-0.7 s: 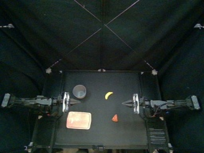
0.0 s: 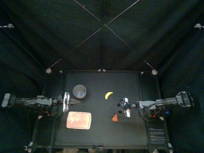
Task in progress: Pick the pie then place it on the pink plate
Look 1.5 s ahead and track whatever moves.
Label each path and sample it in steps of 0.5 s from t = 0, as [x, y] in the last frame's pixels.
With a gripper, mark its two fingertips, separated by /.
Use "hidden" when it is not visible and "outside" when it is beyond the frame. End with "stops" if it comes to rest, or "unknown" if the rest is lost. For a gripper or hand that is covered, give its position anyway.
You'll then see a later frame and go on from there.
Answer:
right gripper: [117, 106]/[118, 112] [116, 106]/[118, 116] [115, 111]/[119, 120] [113, 114]/[119, 121]

